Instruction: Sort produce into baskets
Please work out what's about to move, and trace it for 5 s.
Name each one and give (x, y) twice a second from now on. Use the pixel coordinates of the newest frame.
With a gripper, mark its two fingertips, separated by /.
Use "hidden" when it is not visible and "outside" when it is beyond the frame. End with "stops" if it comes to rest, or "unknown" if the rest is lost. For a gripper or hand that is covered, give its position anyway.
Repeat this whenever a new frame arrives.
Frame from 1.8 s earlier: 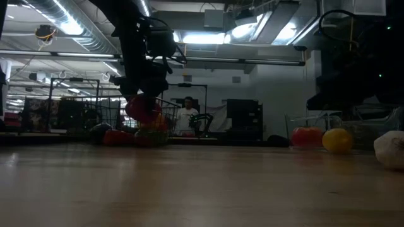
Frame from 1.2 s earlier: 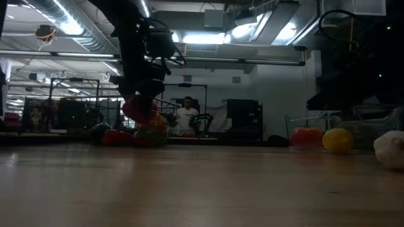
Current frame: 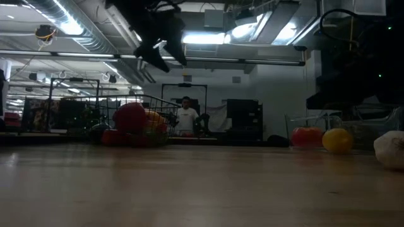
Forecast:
robot's left gripper: (169, 72)/(185, 66) (195, 47)/(210, 31) (208, 54)/(224, 33) (223, 61)/(241, 40) (223, 66)/(242, 46) stops
robot's right gripper: (309, 101)/(309, 107) (309, 101)/(309, 107) (309, 101)/(309, 107) (309, 99)/(308, 105) (315, 44)/(303, 61) (332, 24)/(314, 45) (328, 17)/(311, 37) (337, 20)/(310, 41) outside/(369, 85) outside/(384, 139) outside/(372, 161)

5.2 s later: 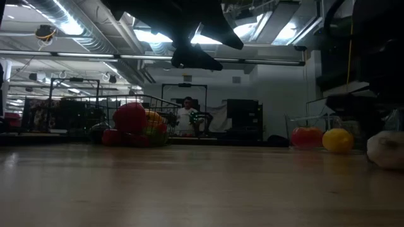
white garlic bulb: (389, 150) (381, 148) (343, 134) (273, 94) (245, 59) (241, 47) (240, 44) stops
robot's left gripper: (223, 67)/(242, 47) (223, 67)/(242, 47) (223, 67)/(242, 47) (223, 66)/(242, 45) (225, 62)/(243, 40) (230, 53)/(248, 28) (231, 51)/(247, 29) (234, 46)/(247, 27) (235, 45)/(246, 29) stops
robot's right gripper: outside/(374, 163) (400, 166)/(385, 163) (366, 154)/(359, 152) (274, 107)/(273, 106) (246, 68)/(245, 69) (241, 55)/(241, 56) (240, 53)/(240, 54) (240, 53)/(240, 54) (240, 53)/(240, 55) (240, 53)/(240, 54) (241, 50)/(239, 55)

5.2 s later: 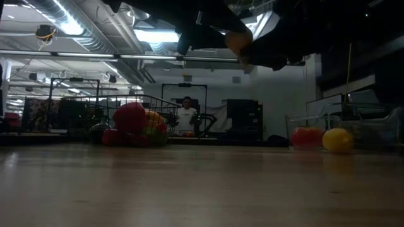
dark red apple: (130, 118) (130, 118) (130, 118) (128, 119) (125, 121) (123, 125) stops
white garlic bulb: (239, 43) (229, 39) (180, 50) (161, 76) (145, 98) (147, 99) (148, 113) (148, 122) stops
robot's left gripper: (236, 44)/(245, 30) (227, 39)/(236, 27) (182, 52)/(191, 47) (149, 82)/(159, 81) (143, 97)/(154, 96) (145, 96)/(156, 95) (142, 97)/(157, 95) (141, 64)/(152, 58) (135, 45)/(135, 32) (124, 37)/(120, 26) (117, 59)/(113, 49)
robot's right gripper: (241, 48)/(239, 56) (262, 23)/(258, 33) (295, 14)/(291, 23) (326, 41)/(320, 49) (335, 86)/(327, 89) (332, 102)/(331, 103) (330, 99)/(330, 99) (323, 61)/(323, 61) (334, 48)/(334, 48) (335, 47)/(334, 47) (327, 52)/(327, 52)

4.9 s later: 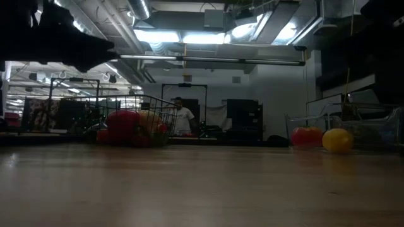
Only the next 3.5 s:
robot's left gripper: (118, 54)/(115, 45) (113, 63)/(107, 53) stops
robot's right gripper: (330, 47)/(330, 47) (328, 58)/(328, 58) (329, 50)/(329, 51) (316, 62)/(316, 62) stops

